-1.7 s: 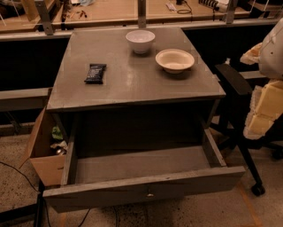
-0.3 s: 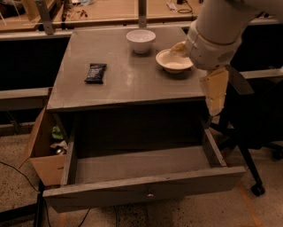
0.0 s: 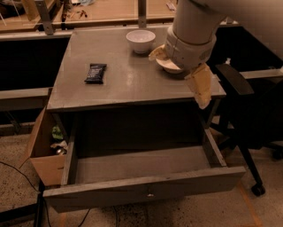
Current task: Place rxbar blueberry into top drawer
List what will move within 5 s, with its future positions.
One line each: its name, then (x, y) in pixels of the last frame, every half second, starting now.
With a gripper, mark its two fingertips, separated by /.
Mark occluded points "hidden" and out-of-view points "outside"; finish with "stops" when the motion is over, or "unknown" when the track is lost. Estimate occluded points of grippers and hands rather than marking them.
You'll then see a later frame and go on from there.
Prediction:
robot gripper: (149, 59)/(203, 108) (135, 63)/(194, 104) (126, 63)/(187, 97) (120, 61)/(182, 89) (106, 56)/(168, 75) (87, 59)/(147, 67) (73, 65)/(130, 69) (67, 71)/(118, 73) (73, 71)/(111, 73) (80, 72)/(103, 74) (84, 72)/(101, 73)

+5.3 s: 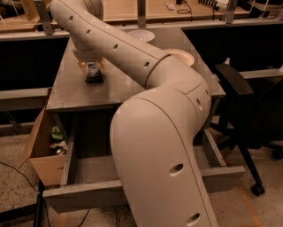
dark blue rxbar snack bar: (94, 73) (94, 73) (99, 71) (121, 75) (144, 86) (154, 93) (156, 98) (153, 113) (152, 130) (151, 149) (149, 168)
robot gripper: (85, 72)/(103, 73) (85, 72)/(103, 73) (91, 71)/(109, 72) (111, 73)/(130, 76) (135, 80)/(154, 86) (145, 88)/(164, 95) (147, 93)/(165, 102) (144, 106)/(163, 118) (143, 123)/(162, 135) (142, 142)/(161, 153) (141, 161)/(159, 171)

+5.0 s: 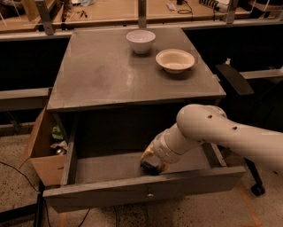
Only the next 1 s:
dark blue rxbar snack bar: (149, 168) (145, 167) (141, 166)
robot gripper: (141, 161)/(159, 171) (139, 147)/(164, 162) (136, 133)/(168, 154)

